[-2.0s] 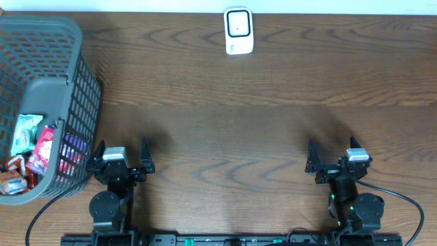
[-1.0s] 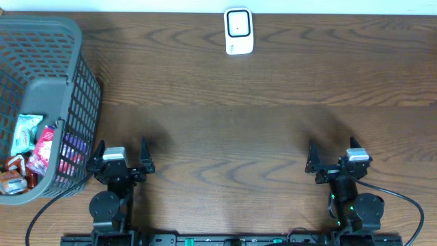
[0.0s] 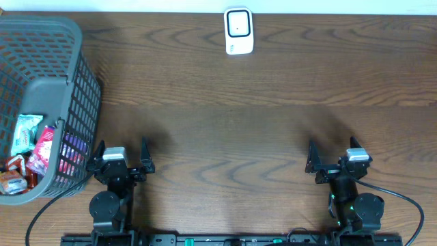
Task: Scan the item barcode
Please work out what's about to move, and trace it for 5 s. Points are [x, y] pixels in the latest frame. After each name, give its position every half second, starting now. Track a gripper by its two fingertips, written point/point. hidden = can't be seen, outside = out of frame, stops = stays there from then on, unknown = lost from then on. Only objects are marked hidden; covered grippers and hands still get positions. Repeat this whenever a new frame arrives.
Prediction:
robot's left gripper: [105, 141]/[143, 139] [105, 141]/[143, 139] [139, 138]/[170, 145] [108, 132]/[136, 161] [12, 48]/[69, 29] outside outside/[26, 102] [32, 153]/[57, 126] [60, 161]/[68, 153] [22, 109]/[23, 107] outside/[21, 92]

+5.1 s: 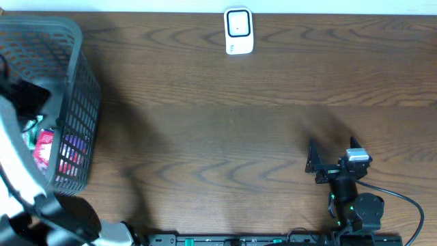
pink and purple packet: [58, 155] [58, 154] [52, 147] [33, 108] [51, 43] [171, 76] [243, 98] [244, 104] [245, 110] stops
robot's left gripper: [12, 136]/[38, 102] [50, 161]/[75, 136] [66, 156]/[68, 154] [12, 100]/[14, 97] [60, 25]/[63, 24] [225, 70]/[228, 71] [233, 106]/[254, 111] [221, 63]/[255, 70] outside/[35, 46] outside/[19, 107] [10, 133]/[41, 120]

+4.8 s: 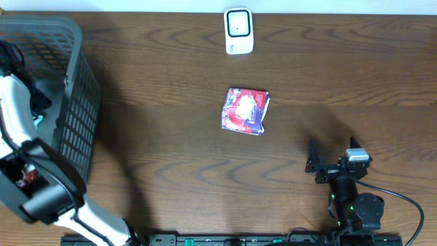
teal packet: [25, 134] hidden [33, 135] [10, 101] [49, 19] [195, 59] [212, 107] stops
robot's left gripper: [1, 127]/[33, 111] [15, 137]/[47, 124] [37, 135]/[39, 134] [3, 84]/[5, 82] [61, 24]/[62, 22] [196, 69]/[198, 69] [201, 106]/[215, 106] [182, 88]/[203, 87] outside/[30, 65] outside/[23, 135] [4, 164]/[30, 143]

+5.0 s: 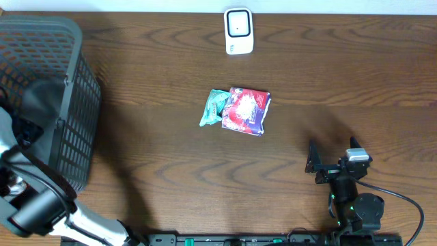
red-orange snack bar: hidden hidden [23, 103] [49, 68] [165, 56] [225, 78] [273, 97] [276, 105] [279, 114] stops
robot's left gripper: [4, 164]/[30, 143] [21, 169]/[33, 161] [29, 147]/[31, 146] [27, 46]/[28, 45] [170, 51]/[171, 51] [243, 86]/[244, 86] [276, 93]/[277, 93] [269, 99]/[287, 100] [162, 29]/[190, 25] outside/[18, 102] [7, 179]/[24, 155]

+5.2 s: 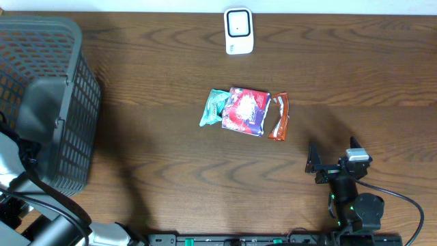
small orange and white pack: hidden hidden hidden [49, 54] [232, 72] [271, 104] [273, 106] stops
robot's left gripper: [11, 182]/[27, 158] [11, 191]/[24, 171] [6, 168]/[7, 165] [46, 27]/[47, 25] [243, 77]/[245, 77] [262, 101]/[273, 103] [213, 67]/[240, 68] [133, 120]/[170, 111] [129, 127]/[166, 117] stops
robot's right gripper: [311, 140]/[348, 137] [311, 140]/[348, 137] [311, 140]/[348, 137] [311, 140]/[348, 137] [311, 140]/[348, 137] [311, 140]/[348, 137] [311, 140]/[348, 137] [311, 140]/[348, 137] [293, 149]/[319, 139] [299, 150]/[321, 132] [296, 111]/[326, 113]

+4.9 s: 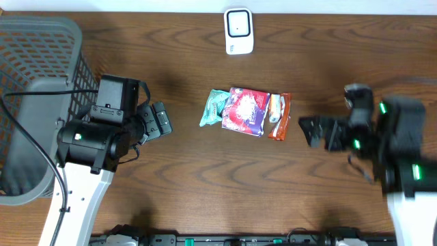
red-orange snack bar: [282, 117] [282, 117] [282, 117] [282, 117] [282, 117] [287, 118] [307, 124] [312, 125] [308, 121] [300, 115] [292, 109]
robot's right gripper: [300, 118]/[332, 118] [282, 112]/[308, 118] [285, 111]/[299, 115] [286, 108]/[300, 111] [281, 107]/[296, 111] [284, 116]/[292, 118] [312, 109]/[318, 111] [310, 118]/[324, 121] [304, 132]/[304, 132] [286, 93]/[286, 93] [289, 104]/[291, 105]

